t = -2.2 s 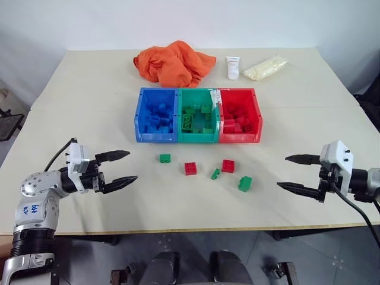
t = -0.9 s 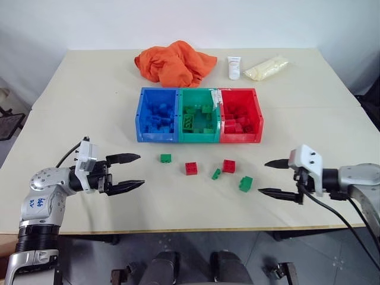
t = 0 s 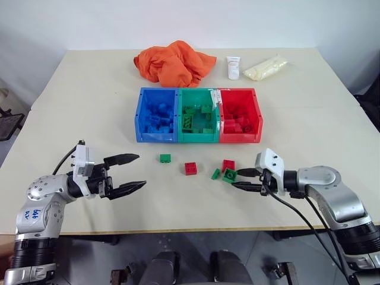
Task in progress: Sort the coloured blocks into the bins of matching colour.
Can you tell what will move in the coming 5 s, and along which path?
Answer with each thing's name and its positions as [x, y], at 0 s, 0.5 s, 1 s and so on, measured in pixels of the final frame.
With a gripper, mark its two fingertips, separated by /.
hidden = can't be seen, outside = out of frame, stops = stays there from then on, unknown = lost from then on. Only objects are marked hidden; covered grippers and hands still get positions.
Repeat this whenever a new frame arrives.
large green block: [230, 175] [207, 137] [187, 111] [185, 116] stops
red square block: [229, 166] [226, 165] [224, 164] [225, 164] [226, 164] [228, 164] [228, 163] [227, 133] [228, 109] stops
left gripper: [140, 156]/[147, 182] [142, 154]/[149, 180] [146, 152]/[152, 178] [148, 150]/[155, 176] [146, 151]/[152, 176] [144, 154]/[151, 179] [143, 158]/[151, 184] [144, 153]/[151, 180] [144, 151]/[151, 178] [141, 154]/[147, 180] [134, 156]/[138, 183]
right gripper: [235, 172]/[231, 183] [214, 135]/[208, 146] [201, 102]/[192, 118] [233, 119]/[222, 144] [264, 153]/[255, 177] [245, 153]/[237, 172] [226, 157]/[221, 169] [235, 119]/[224, 134] [250, 111]/[237, 132] [264, 158]/[258, 184] [252, 160]/[248, 186]

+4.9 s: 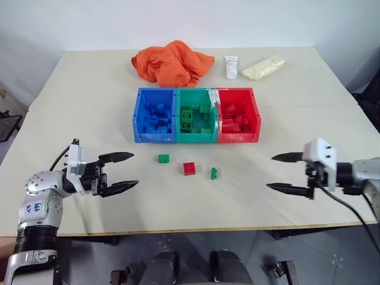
narrow green block: [214, 173] [209, 154] [204, 130] [198, 109] [196, 110] [199, 119] [201, 119] [204, 119] [207, 119] stops
left gripper: [134, 154]/[139, 182] [135, 156]/[140, 184] [136, 156]/[142, 185] [137, 155]/[143, 184] [139, 149]/[145, 178] [141, 150]/[147, 178] [131, 162]/[137, 191] [120, 176]/[126, 205] [160, 165]/[164, 195] [180, 161]/[184, 185] [189, 160]/[193, 179]
right gripper: [271, 159]/[266, 185] [235, 144]/[230, 165] [213, 123]/[208, 139] [195, 103]/[188, 117] [192, 93]/[181, 113] [214, 116]/[207, 142] [251, 153]/[250, 180] [261, 151]/[259, 178] [259, 151]/[258, 179] [262, 150]/[258, 179] [265, 152]/[258, 181]

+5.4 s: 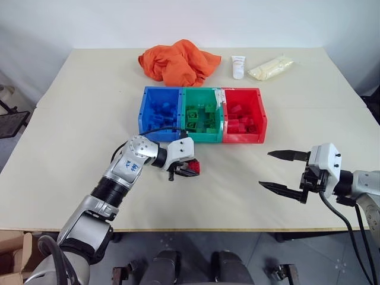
red square block: [194, 167] [217, 142] [239, 105] [242, 81] [229, 81] [249, 99] [258, 149] [266, 169] stops
left gripper: [197, 160]/[199, 174] [218, 135]/[224, 148] [243, 96]/[251, 110] [240, 73]/[254, 85] [228, 73]/[240, 85] [249, 90]/[260, 106] [232, 86]/[246, 110] [210, 90]/[222, 115] [180, 115]/[188, 142] [159, 143]/[162, 170] [151, 153]/[154, 181]
right gripper: [267, 154]/[258, 182] [287, 151]/[274, 177] [292, 150]/[275, 175] [290, 147]/[273, 172] [288, 144]/[271, 169] [293, 151]/[274, 176] [294, 146]/[276, 171] [291, 140]/[275, 166] [298, 148]/[284, 173] [309, 160]/[296, 185] [299, 161]/[288, 183]

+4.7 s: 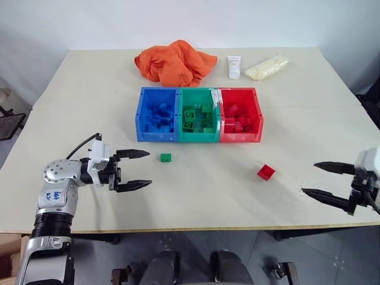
large green block: [189, 116] [189, 116] [187, 115] [184, 116] [183, 116] [180, 116] [182, 116] [187, 116] [188, 116] [189, 115] [192, 115]
red square block: [233, 109] [232, 109] [231, 109] [227, 108] [226, 108] [224, 109] [226, 110] [232, 110] [232, 110] [234, 110] [236, 111]
narrow green block: [207, 119] [207, 119] [206, 119] [202, 119] [201, 119] [199, 119] [200, 119] [205, 119] [206, 119] [208, 119] [210, 119]
red square block: [266, 173] [266, 170] [266, 166] [252, 125] [240, 107] [235, 108] [237, 108] [242, 109] [243, 109] [245, 109] [248, 109]
small green block: [166, 157] [165, 158] [164, 158] [161, 159] [160, 159] [158, 159] [159, 159] [164, 158] [164, 158] [166, 158] [165, 144]
left gripper: [150, 154]/[152, 182] [151, 153]/[155, 182] [152, 154]/[157, 183] [149, 148]/[156, 176] [145, 138]/[155, 165] [137, 150]/[147, 176] [114, 169]/[126, 194] [113, 166]/[127, 190] [152, 152]/[163, 173] [169, 148]/[176, 166] [168, 139]/[173, 149]
right gripper: [313, 164]/[301, 189] [292, 160]/[281, 180] [273, 159]/[264, 172] [255, 119]/[243, 129] [242, 91]/[227, 107] [243, 113]/[235, 137] [249, 140]/[247, 167] [249, 140]/[247, 167] [253, 142]/[249, 169] [260, 147]/[252, 173] [265, 145]/[256, 171]

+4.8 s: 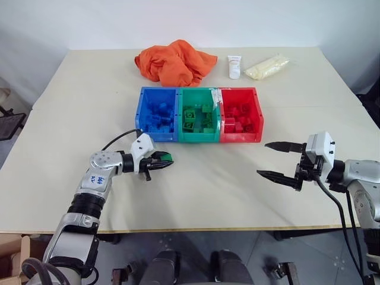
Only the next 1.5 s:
small green block: [166, 158] [178, 123] [196, 105] [193, 111]
left gripper: [169, 153]/[174, 162] [181, 118]/[187, 128] [194, 92]/[202, 107] [180, 84]/[190, 107]
right gripper: [264, 145]/[256, 171] [268, 145]/[258, 172] [273, 142]/[261, 168] [275, 134]/[264, 160]

